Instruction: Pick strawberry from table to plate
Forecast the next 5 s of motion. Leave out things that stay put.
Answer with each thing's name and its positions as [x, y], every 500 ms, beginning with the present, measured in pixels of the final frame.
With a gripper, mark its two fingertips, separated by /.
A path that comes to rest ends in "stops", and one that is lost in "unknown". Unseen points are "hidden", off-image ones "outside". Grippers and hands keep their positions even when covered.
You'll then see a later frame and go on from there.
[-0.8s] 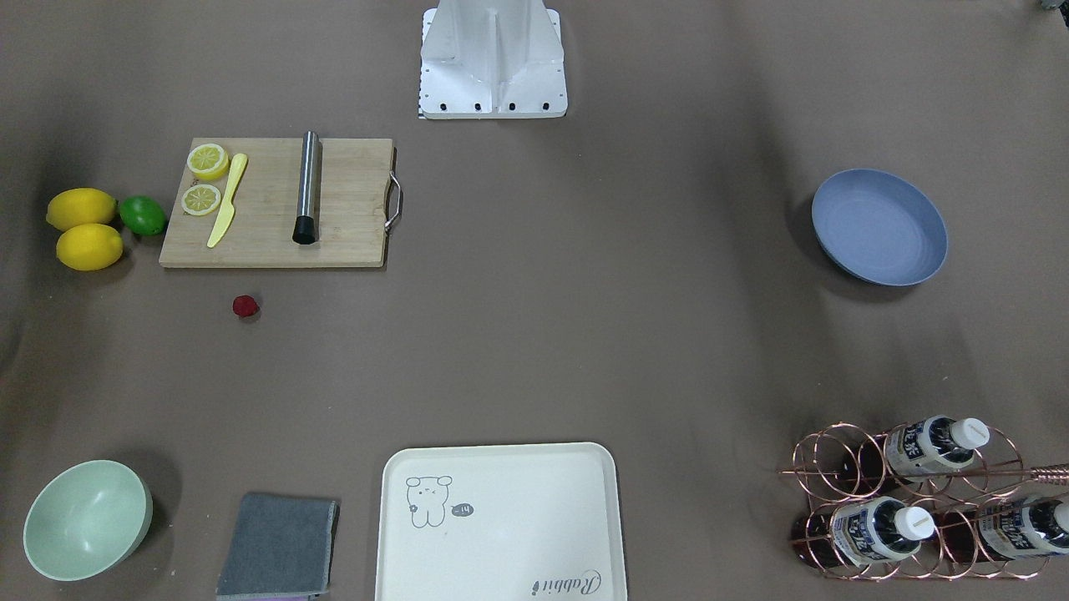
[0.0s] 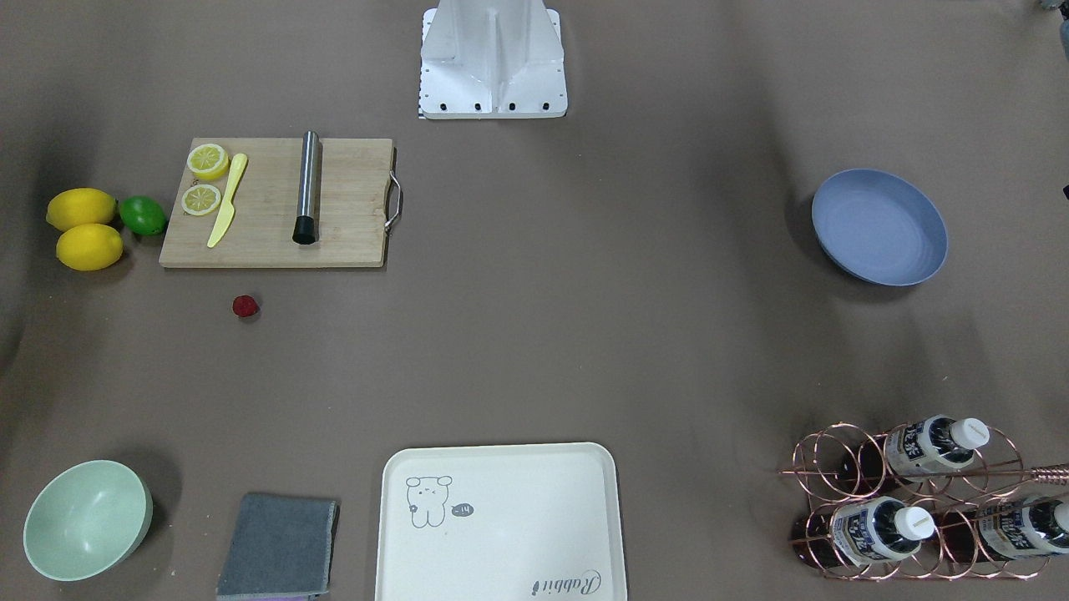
blue plate: [880, 227] [880, 227] [880, 227] [880, 227] [876, 228] [873, 230] [831, 235] [724, 247] [618, 260] [529, 244] [478, 232]
robot's left gripper: outside/[1067, 196] outside/[1049, 195] outside/[1023, 201] [1029, 225]/[979, 218] [979, 238]/[936, 230] [946, 244]/[919, 240] [914, 242]/[908, 241] [853, 253]/[851, 253] [692, 248]/[689, 248] [566, 228]/[563, 229] [536, 215]/[534, 215]
robot's right gripper: outside outside outside outside outside outside outside [36, 302]/outside [169, 302]/[104, 308] [228, 296]/[167, 302] [262, 297]/[204, 302]

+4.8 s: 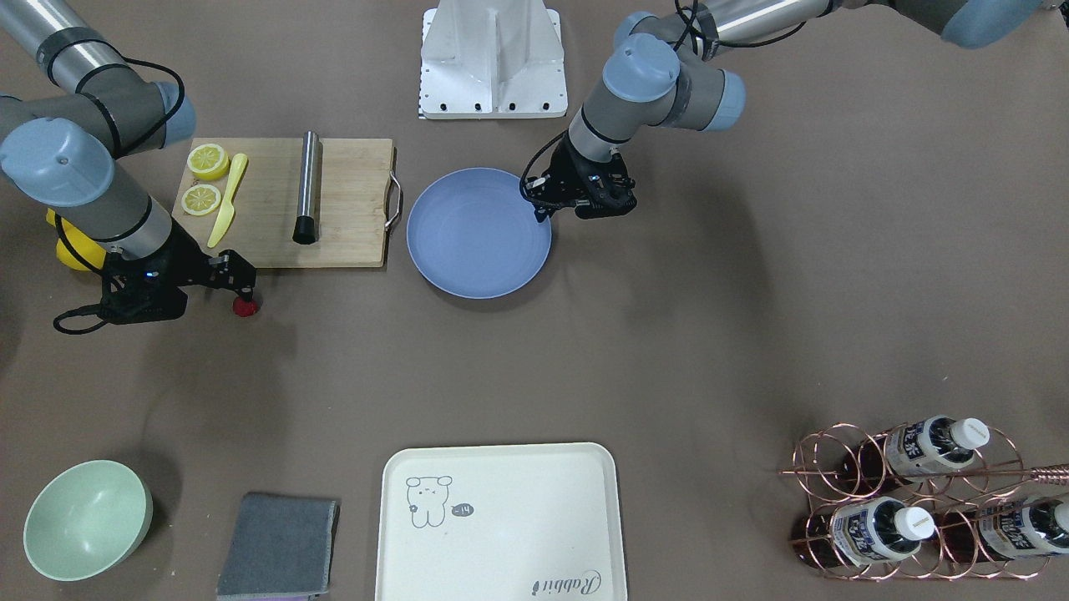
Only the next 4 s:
red strawberry: [246, 305] [259, 305] [274, 305] [337, 275] [400, 245] [449, 222] stops
robot's left gripper: [542, 218]/[539, 218] [535, 213]/[532, 214] [554, 210]/[522, 212] [616, 221]/[570, 224] [681, 239]/[635, 245] [691, 233]/[645, 240] [763, 249]/[710, 249] [999, 239]/[937, 228] outside/[1056, 187]
robot's right gripper: [247, 296]/[188, 302] [270, 300]/[218, 304] [281, 302]/[263, 304] [378, 264]/[360, 265] [450, 224]/[433, 225] [460, 223]/[433, 225] [406, 245]/[349, 249] [154, 271]/[89, 283] outside

